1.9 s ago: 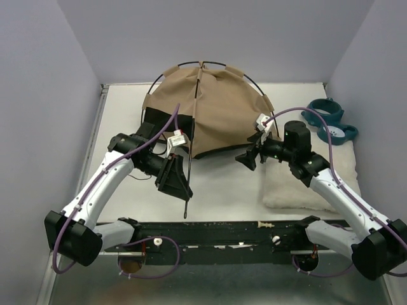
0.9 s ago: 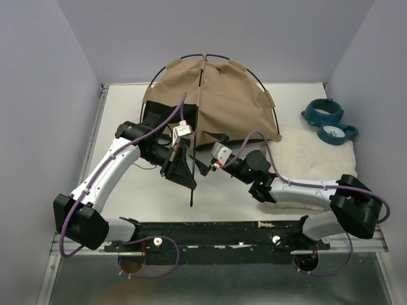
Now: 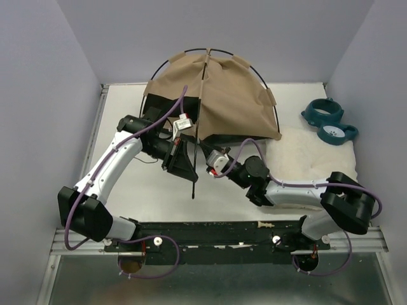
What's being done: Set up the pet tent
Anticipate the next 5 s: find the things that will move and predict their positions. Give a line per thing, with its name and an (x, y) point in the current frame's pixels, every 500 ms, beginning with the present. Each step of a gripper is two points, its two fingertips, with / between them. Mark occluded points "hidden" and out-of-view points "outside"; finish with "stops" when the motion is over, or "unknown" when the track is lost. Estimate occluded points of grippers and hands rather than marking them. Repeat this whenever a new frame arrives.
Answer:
tan fabric pet tent: (211, 99) (221, 89) (219, 83) (209, 83) (205, 82) (205, 81) (202, 81) (198, 83) stops
robot's left gripper: (198, 178)/(198, 178) (203, 146)/(203, 146) (209, 142)/(209, 142) (210, 134)/(210, 134) (211, 128)/(211, 128) (211, 129)/(211, 129) (210, 133)/(210, 133) (196, 109)/(196, 109) (204, 111)/(204, 111) (203, 117)/(203, 117) (205, 117)/(205, 117)
robot's right gripper: (198, 141)/(198, 141) (210, 146)/(210, 146) (207, 157)/(214, 146) (202, 148)/(214, 133) (204, 143)/(216, 130) (209, 136)/(223, 123) (209, 122)/(209, 122) (214, 127)/(214, 127) (212, 131)/(212, 131) (214, 133)/(214, 133) (213, 135)/(213, 135)

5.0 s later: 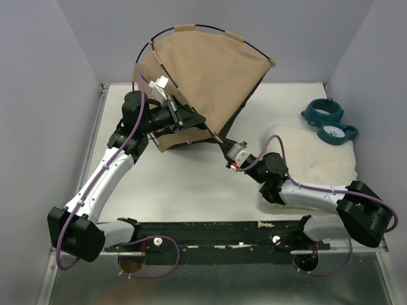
tan fabric pet tent: (198, 85) (199, 86) (201, 87) (207, 89) (222, 107) (230, 126) (227, 122) (208, 115) (193, 117) (194, 115) (199, 117)
robot's left gripper: (205, 117)/(205, 117) (208, 120)/(208, 120) (214, 128)/(214, 128) (209, 137)/(223, 141) (158, 92)/(172, 106) (163, 86)/(175, 95) (183, 92)/(193, 100) (177, 109)/(177, 109) (166, 119)/(166, 119) (184, 95)/(199, 90) (127, 100)/(147, 102)
robot's right gripper: (213, 135)/(213, 135) (213, 135)/(213, 135) (210, 140)/(212, 137) (217, 137)/(217, 137) (241, 169)/(255, 151) (239, 151)/(257, 132) (232, 132)/(243, 122) (233, 110)/(235, 107) (222, 90)/(242, 70) (222, 132)/(237, 114) (199, 112)/(208, 102)

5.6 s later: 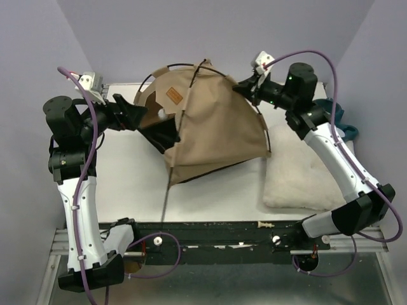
tan fabric pet tent: (203, 119) (202, 121) (201, 122) (201, 122) (200, 111) (202, 111) stops
robot's left gripper: (126, 104)/(146, 107) (162, 134)/(175, 139) (167, 161)/(177, 167) (174, 185)/(182, 188) (187, 181)/(194, 184) (205, 184)/(211, 190) (208, 189)/(213, 193) (213, 201)/(214, 202) (220, 190)/(222, 192) (214, 195)/(217, 198) (215, 194)/(218, 196)
robot's right gripper: (233, 86)/(233, 86) (229, 86)/(231, 80) (237, 90)/(249, 72) (233, 147)/(243, 133) (222, 105)/(235, 93) (224, 98)/(238, 87) stops

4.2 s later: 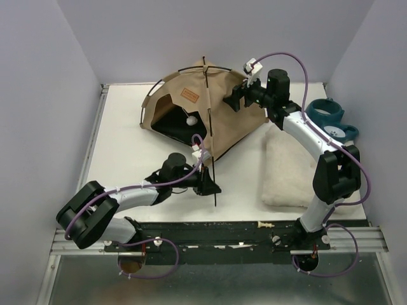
tan fabric pet tent: (203, 110) (203, 110) (204, 107) (206, 91) (208, 75) (210, 70) (212, 68) (212, 68) (209, 71) (213, 72) (218, 73)
robot's left gripper: (220, 189)/(222, 191) (213, 197)/(216, 199) (218, 193)/(218, 193) (235, 159)/(235, 159) (244, 131)/(244, 131) (247, 125)/(247, 125) (248, 124)/(248, 124) (248, 124)/(248, 124) (231, 105)/(231, 105) stops
robot's right gripper: (224, 99)/(238, 87) (224, 99)/(238, 87) (224, 100)/(238, 88) (236, 107)/(250, 89) (246, 136)/(262, 120) (225, 134)/(238, 114) (221, 127)/(232, 113) (226, 112)/(227, 110) (231, 115)/(231, 115) (235, 123)/(235, 123) (233, 127)/(233, 127)

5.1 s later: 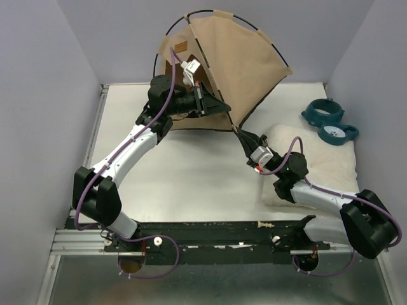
tan fabric pet tent: (218, 74) (215, 77) (217, 77) (222, 77) (223, 77) (223, 78) (223, 78) (223, 78) (224, 78) (225, 79) (227, 81)
robot's left gripper: (229, 105)/(229, 105) (230, 105)/(230, 105) (223, 111)/(223, 111) (223, 111)/(223, 111) (224, 112)/(224, 112) (224, 113)/(224, 113) (223, 114)/(223, 114) (227, 115)/(227, 115) (225, 120)/(225, 120) (226, 122)/(226, 122) (228, 131)/(228, 131)
robot's right gripper: (232, 128)/(232, 128) (230, 130)/(230, 130) (231, 131)/(231, 131) (231, 132)/(231, 132) (230, 133)/(230, 133) (228, 135)/(228, 135) (228, 135)/(228, 135) (228, 135)/(228, 135) (228, 136)/(228, 136) (227, 138)/(228, 137) (226, 143)/(227, 140)

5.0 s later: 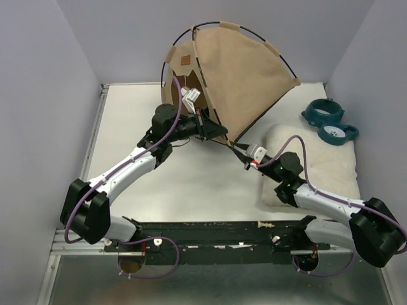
tan fabric pet tent: (227, 81) (225, 100) (224, 114) (222, 115) (217, 115) (209, 113) (209, 107) (209, 102) stops
steel bowl: hidden hidden (176, 86) (176, 86) (171, 87) (153, 94) (147, 96) (141, 98) stops
robot's left gripper: (228, 131)/(228, 131) (223, 153)/(232, 156) (195, 108)/(206, 122) (167, 70)/(182, 79) (146, 58)/(165, 66) (119, 55)/(143, 63) (113, 51)/(138, 59) (126, 81)/(148, 87) (168, 113)/(181, 122) (254, 167)/(264, 173) (271, 173)/(284, 173)
robot's right gripper: (226, 143)/(227, 140) (235, 147)/(247, 131) (238, 126)/(253, 115) (214, 87)/(230, 78) (219, 83)/(226, 80) (234, 73)/(234, 73) (224, 65)/(224, 65) (225, 68)/(225, 68) (255, 69)/(274, 58) (325, 165)/(347, 163) (340, 173)/(363, 174)

